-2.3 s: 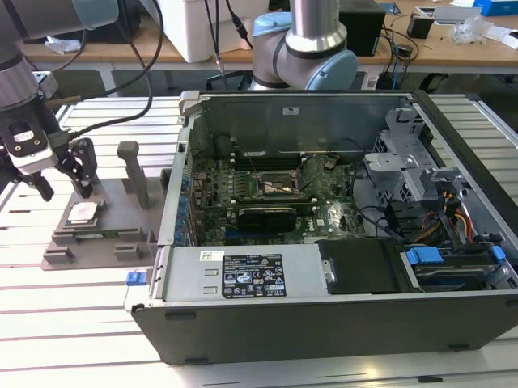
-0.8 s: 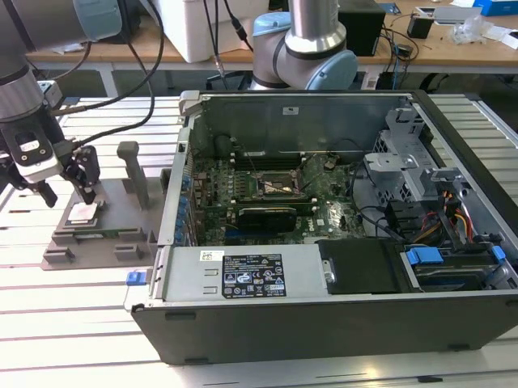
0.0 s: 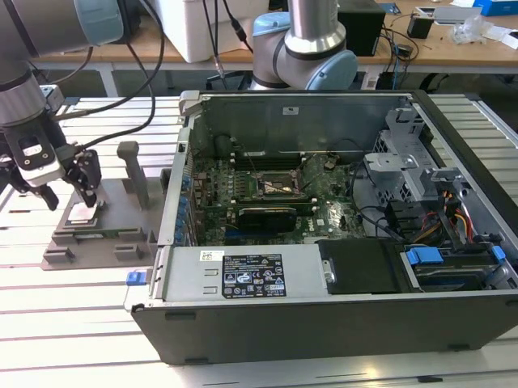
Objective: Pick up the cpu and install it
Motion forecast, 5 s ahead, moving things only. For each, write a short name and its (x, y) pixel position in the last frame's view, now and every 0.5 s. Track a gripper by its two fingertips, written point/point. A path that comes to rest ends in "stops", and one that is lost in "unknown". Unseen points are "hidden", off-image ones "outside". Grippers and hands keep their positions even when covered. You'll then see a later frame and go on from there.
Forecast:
gripper: (90, 205)/(56, 208) (91, 208)/(57, 210) (93, 211)/(60, 213) (99, 211)/(66, 214) (98, 214)/(66, 217) (98, 214)/(66, 217) (95, 215)/(70, 217) stops

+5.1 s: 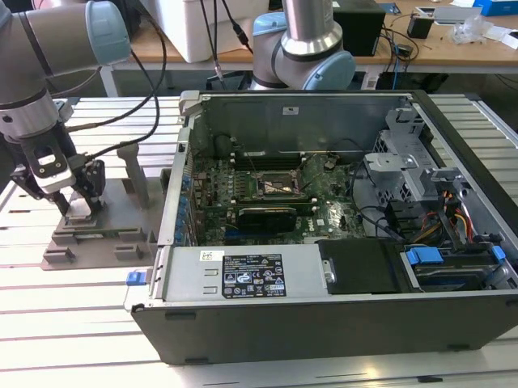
silver square CPU: (79, 209) (76, 204) (73, 198) (70, 193) (67, 187) (63, 180) (59, 174) (55, 166) (50, 158) (45, 149) (41, 141)
gripper: (94, 212)/(68, 214) (91, 207)/(65, 209) (88, 201)/(61, 202) (85, 195)/(58, 197) (82, 189)/(54, 191) (80, 184)/(52, 186) (76, 175)/(47, 177) (73, 170)/(43, 172) (68, 159)/(37, 161) (64, 152)/(33, 154) (60, 144)/(28, 146)

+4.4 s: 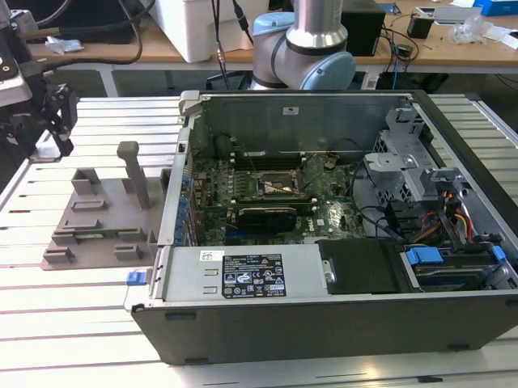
silver square CPU: (46, 151) (42, 142) (36, 134) (31, 125) (27, 118) (23, 112) (20, 106) (19, 102) (30, 102) (46, 102) (65, 102)
gripper: (65, 153)/(34, 155) (61, 145)/(29, 147) (57, 138)/(25, 139) (53, 129)/(20, 131) (49, 120)/(15, 122) (45, 113)/(10, 114) (41, 106)/(6, 107) (42, 105)/(7, 107) (53, 105)/(18, 107) (72, 105)/(37, 107) (89, 105)/(55, 107)

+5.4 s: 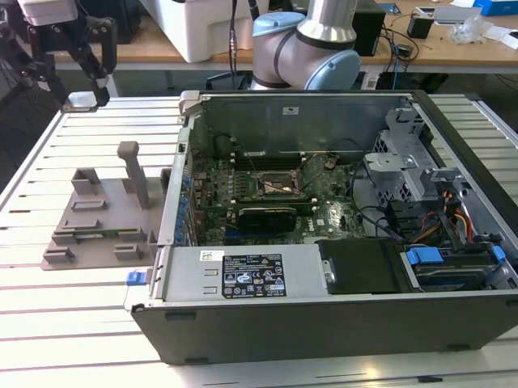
silver square CPU: (81, 102) (96, 102) (106, 102) (110, 101) (113, 101) (118, 101) (125, 101) (131, 102) (138, 102) (146, 102) (154, 102)
gripper: (104, 105)/(70, 106) (120, 105)/(86, 106) (127, 105)/(93, 106) (132, 105)/(98, 106) (134, 105)/(100, 106) (139, 105)/(105, 106) (146, 105)/(112, 107) (153, 105)/(119, 107) (159, 105)/(126, 107) (167, 106)/(133, 107) (175, 106)/(142, 107)

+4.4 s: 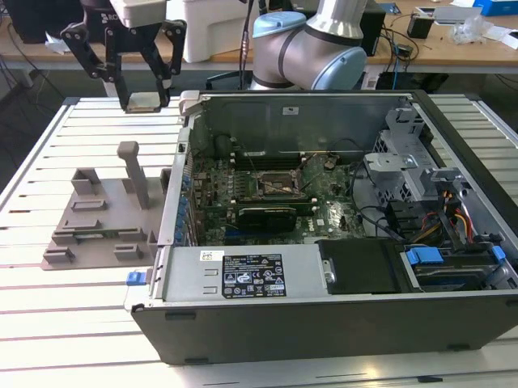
silver square CPU: (144, 102) (153, 102) (160, 103) (164, 103) (169, 104) (173, 105) (178, 105) (183, 108) (189, 112) (194, 115) (199, 118)
gripper: (165, 106)/(131, 107) (173, 106)/(140, 107) (180, 106)/(146, 108) (184, 107)/(151, 108) (188, 107)/(155, 109) (193, 108)/(160, 109) (196, 109)/(164, 110) (200, 110)/(167, 112) (204, 115)/(172, 116) (208, 120)/(177, 121) (214, 123)/(183, 124)

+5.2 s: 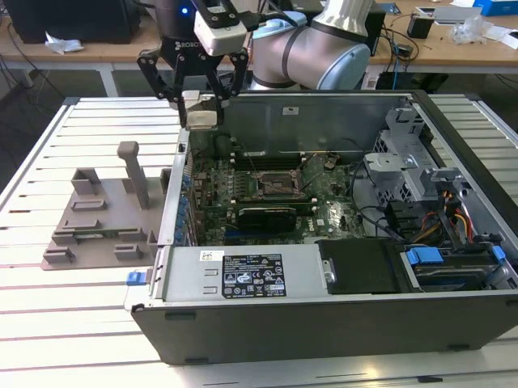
silver square CPU: (202, 120) (208, 123) (214, 126) (221, 129) (227, 133) (230, 137) (232, 140) (234, 144) (237, 148) (241, 151) (248, 152)
gripper: (218, 123)/(188, 125) (227, 125)/(197, 126) (235, 128)/(205, 129) (240, 131)/(210, 132) (243, 135)/(213, 136) (245, 140)/(216, 141) (247, 143)/(218, 145) (248, 146)/(220, 148) (250, 149)/(222, 150) (254, 154)/(227, 155) (265, 155)/(239, 156)

